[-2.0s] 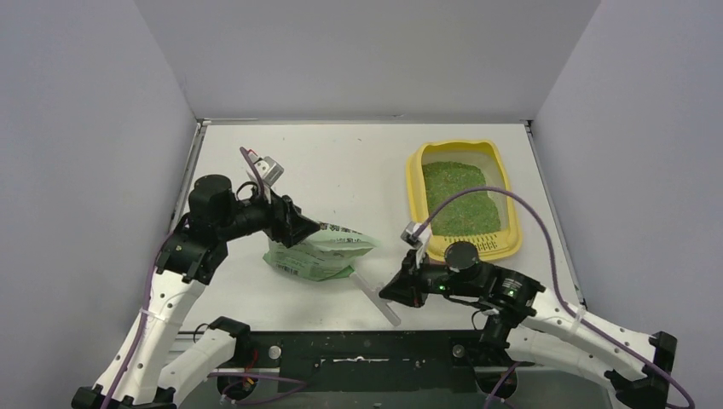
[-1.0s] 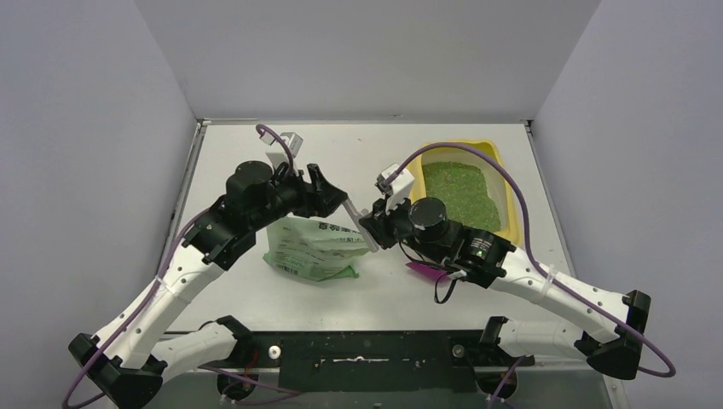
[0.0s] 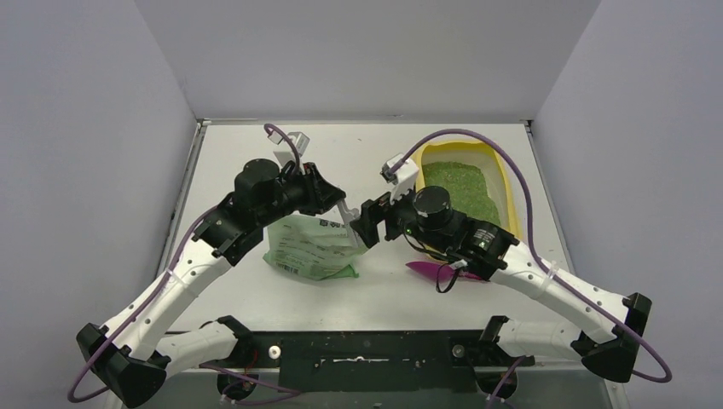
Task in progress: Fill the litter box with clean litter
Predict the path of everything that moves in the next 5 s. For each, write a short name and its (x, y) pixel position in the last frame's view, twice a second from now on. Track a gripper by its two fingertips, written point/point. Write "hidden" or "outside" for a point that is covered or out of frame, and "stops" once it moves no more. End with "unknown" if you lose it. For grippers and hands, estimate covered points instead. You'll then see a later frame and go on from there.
white bag clip: (350, 223) (352, 222) (366, 208) (382, 193) (375, 202) (364, 214) (356, 212) stops
robot's left gripper: (339, 191)/(343, 192) (340, 190)/(345, 190) (322, 187)/(343, 191) (315, 197)/(332, 215) (306, 223)/(320, 242) (308, 236)/(311, 240) (306, 238)/(307, 240) (304, 209)/(318, 221) (336, 188)/(351, 191) (343, 189)/(354, 190) (349, 188)/(354, 188)
robot's right gripper: (352, 221)/(380, 202) (346, 222)/(363, 208) (354, 214)/(358, 211) (385, 195)/(390, 192) (381, 201)/(385, 198) (367, 216)/(370, 213) (352, 216)/(355, 212) (356, 217)/(360, 213) (355, 219)/(359, 214) (354, 216)/(359, 211) (349, 218)/(361, 206)

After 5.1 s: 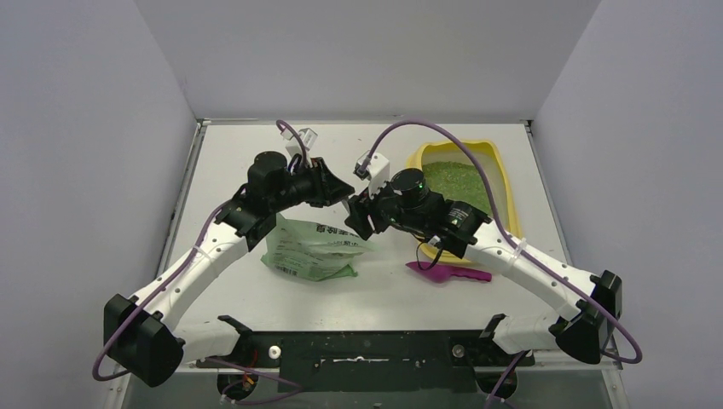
white bag clip: (356, 217) (354, 217) (360, 206) (356, 204) (343, 209) (332, 207) (318, 199) (307, 198) (302, 200) (326, 183) (364, 177)
robot's left gripper: (349, 188)/(353, 188) (345, 187)/(355, 188) (303, 196)/(323, 210) (298, 220)/(315, 239) (298, 230)/(304, 238) (298, 231)/(304, 237) (290, 229)/(300, 239) (290, 231)/(296, 235) (291, 230)/(296, 234) (293, 221)/(305, 233) (310, 212)/(321, 243)
robot's right gripper: (347, 220)/(363, 204) (357, 213)/(359, 211) (372, 202)/(376, 198) (363, 210)/(367, 207) (350, 213)/(353, 210) (337, 208)/(340, 204) (324, 198)/(328, 195) (313, 197)/(316, 194) (306, 201)/(309, 198) (325, 191)/(328, 188) (371, 179)/(375, 177)

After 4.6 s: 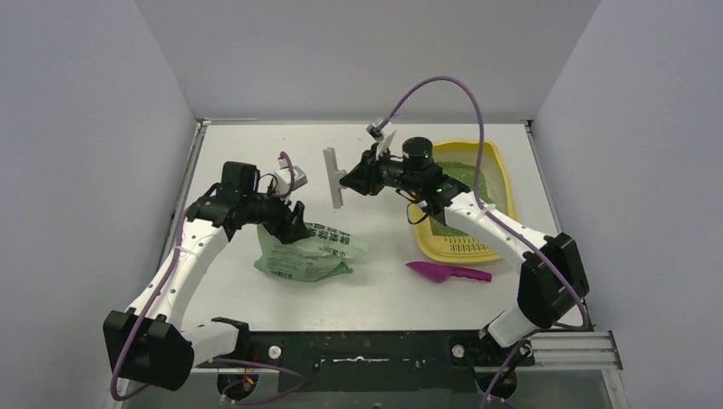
green litter bag: (307, 251) (324, 251) (324, 250) (324, 251) (322, 251) (323, 252) (324, 252) (324, 250) stops
white bag clip: (334, 177) (374, 176) (383, 190) (386, 195) (384, 204) (393, 212) (423, 201) (421, 204) (421, 207) stops
robot's left gripper: (296, 218)/(310, 234) (312, 205)/(322, 238) (327, 195)/(330, 232) (325, 215)/(324, 246) (323, 228)/(323, 230) (338, 222)/(337, 247) (356, 231)/(353, 245) (360, 233)/(360, 235) (380, 231)/(376, 249) (381, 234)/(380, 237) (371, 198)/(370, 238)
robot's right gripper: (341, 181)/(344, 178) (380, 181)/(384, 179) (391, 193)/(395, 190) (394, 197)/(398, 194) (389, 213)/(393, 209) (398, 216)/(402, 211) (431, 204)/(436, 201) (426, 208)/(431, 205) (426, 210)/(431, 207) stops

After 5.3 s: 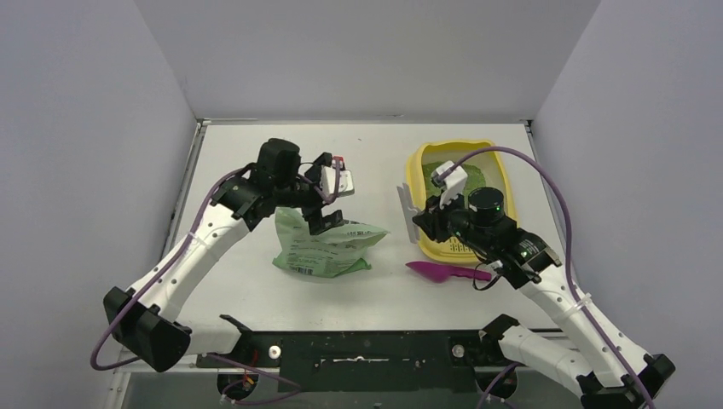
white bag clip: (409, 212) (382, 216) (366, 198) (368, 220) (382, 233) (398, 237) (408, 239) (413, 240) (414, 238) (412, 230) (410, 222)
robot's left gripper: (337, 185)/(344, 223) (316, 209)/(324, 234) (313, 221)/(314, 223) (312, 223)/(313, 226) (339, 208)/(342, 226) (361, 230)/(362, 232) (373, 231)/(373, 239) (381, 230)/(381, 239) (392, 233)/(392, 235) (390, 228)/(391, 240) (345, 190)/(353, 215)
robot's right gripper: (415, 217)/(420, 214) (390, 218)/(394, 214) (374, 201)/(377, 197) (372, 217)/(375, 213) (389, 237)/(392, 233) (405, 239)/(409, 236) (414, 241)/(418, 238) (420, 242)/(425, 239) (422, 242)/(427, 239) (429, 241)/(434, 238) (420, 232)/(425, 229)

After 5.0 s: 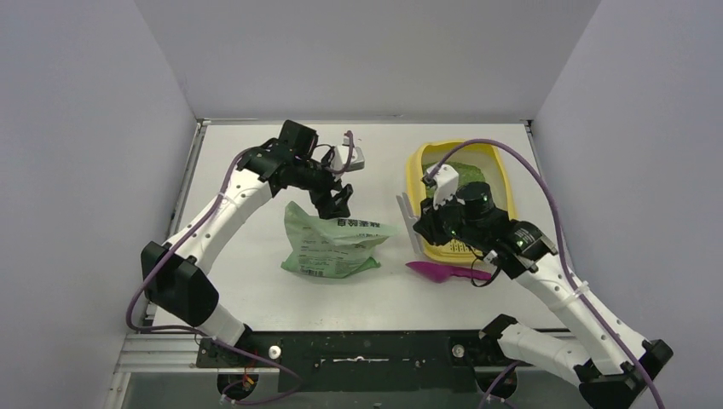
white bag clip: (410, 221) (398, 222) (395, 230) (392, 233) (390, 234) (385, 232) (380, 230) (375, 228) stops
robot's left gripper: (342, 190)/(350, 215) (335, 212)/(340, 227) (338, 222)/(339, 223) (338, 222)/(338, 224) (339, 222)/(339, 223) (338, 220)/(338, 222) (342, 222)/(342, 224) stops
robot's right gripper: (416, 226)/(421, 223) (403, 224)/(406, 219) (399, 227)/(401, 222) (395, 232)/(397, 227) (397, 237)/(399, 231) (392, 234)/(394, 228) (388, 240)/(393, 229) (394, 246)/(405, 226) (392, 234)/(404, 214) (394, 237)/(400, 227) (387, 235)/(390, 229)

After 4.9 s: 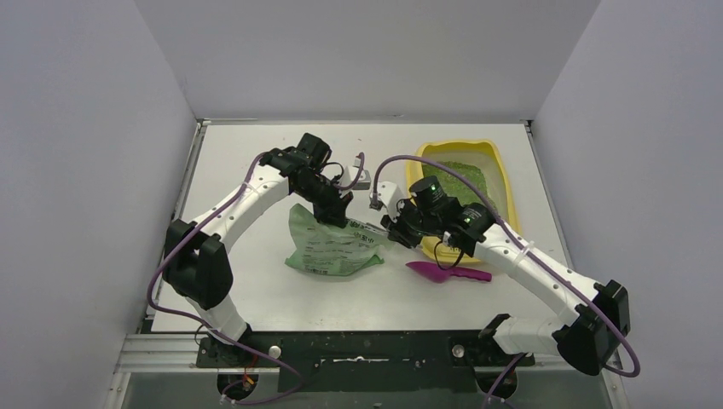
robot's left gripper: (346, 225)/(346, 227) (343, 224)/(344, 227) (327, 204)/(332, 227) (320, 222)/(321, 225) stops
robot's right gripper: (390, 236)/(393, 230) (379, 235)/(381, 229) (381, 235)/(384, 228) (382, 234)/(386, 228) (371, 233)/(374, 226) (362, 231)/(368, 221) (367, 232)/(380, 208) (366, 238)/(373, 223) (367, 228)/(369, 225) (361, 231)/(364, 225) (366, 235)/(377, 218)

